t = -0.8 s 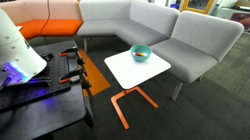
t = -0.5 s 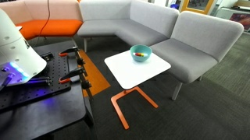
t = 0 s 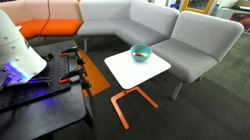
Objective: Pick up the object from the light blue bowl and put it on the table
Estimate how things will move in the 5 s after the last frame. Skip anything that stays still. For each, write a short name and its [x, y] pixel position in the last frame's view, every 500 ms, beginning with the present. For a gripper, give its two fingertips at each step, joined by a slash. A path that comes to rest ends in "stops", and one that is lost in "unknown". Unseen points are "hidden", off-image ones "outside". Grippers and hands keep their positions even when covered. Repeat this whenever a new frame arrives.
white glue stick with red and yellow label: [140, 54] [140, 54] [140, 54] [140, 54] [140, 54] [140, 54] [140, 54] [140, 54] [141, 40] [146, 49] [141, 58]
gripper: outside [129, 24]/[128, 18] [138, 40]/[138, 33] [140, 48]/[140, 42] [139, 52]/[139, 47] [139, 56]/[139, 51] [139, 56]/[139, 52] [139, 56]/[139, 54] [138, 41]/[138, 40] [146, 48]/[146, 46] [139, 61]/[140, 59]

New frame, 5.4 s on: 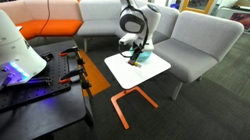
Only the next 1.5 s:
white glue stick with red and yellow label: [134, 64] [133, 69] [133, 70] [133, 71]
gripper: [132, 65]/[134, 63] [131, 70]/[133, 67] [131, 71]/[133, 68] [131, 72]/[133, 70]

